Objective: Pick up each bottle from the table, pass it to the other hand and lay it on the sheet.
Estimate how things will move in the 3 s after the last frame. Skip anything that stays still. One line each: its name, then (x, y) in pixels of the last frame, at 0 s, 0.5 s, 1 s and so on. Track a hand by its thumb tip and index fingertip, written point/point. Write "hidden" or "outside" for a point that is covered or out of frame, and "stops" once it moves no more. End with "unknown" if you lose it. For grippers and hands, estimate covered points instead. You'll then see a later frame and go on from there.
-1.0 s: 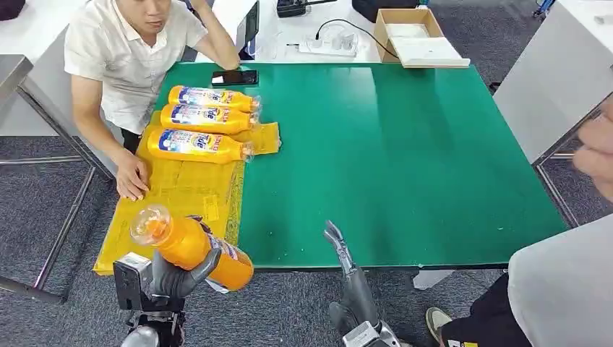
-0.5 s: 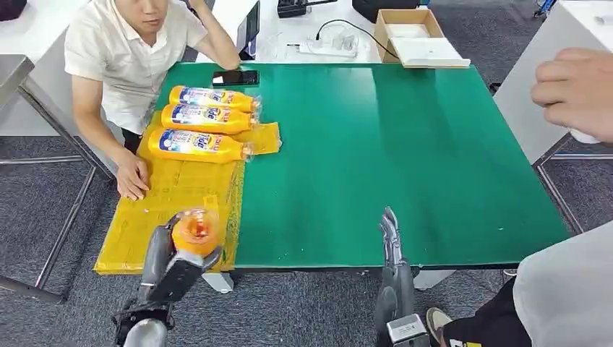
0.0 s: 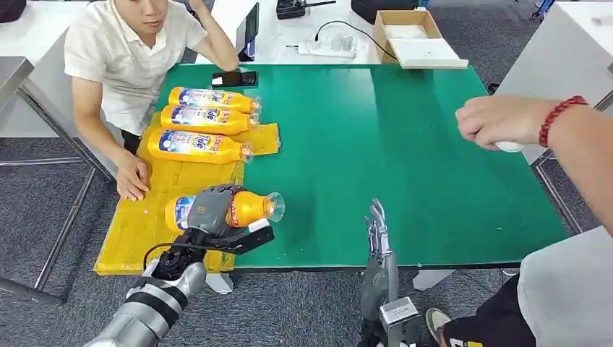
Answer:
orange drink bottle: (221, 210) (210, 207) (203, 207) stops
left robot hand: (236, 230)/(237, 188) (232, 224)/(230, 187) (232, 223)/(225, 181) (248, 222)/(240, 174) (236, 216)/(224, 167) (199, 209)/(177, 162) (177, 205)/(149, 158)
right robot hand: (369, 259)/(373, 203) (355, 255)/(353, 200) (346, 256)/(343, 200) (343, 257)/(342, 202) (349, 262)/(352, 206) (359, 269)/(367, 213) (364, 274)/(375, 218)
seated person's left hand (as seen in image): (147, 182)/(148, 191) (148, 182)/(149, 191) (148, 183)/(149, 191) (150, 183)/(150, 191) (144, 163)/(143, 172) (133, 131)/(132, 140) (126, 111)/(125, 121)
human hand with red bracelet: (469, 121)/(458, 114) (484, 115)/(475, 105) (521, 83)/(513, 69) (580, 59)/(573, 45) outside outside outside

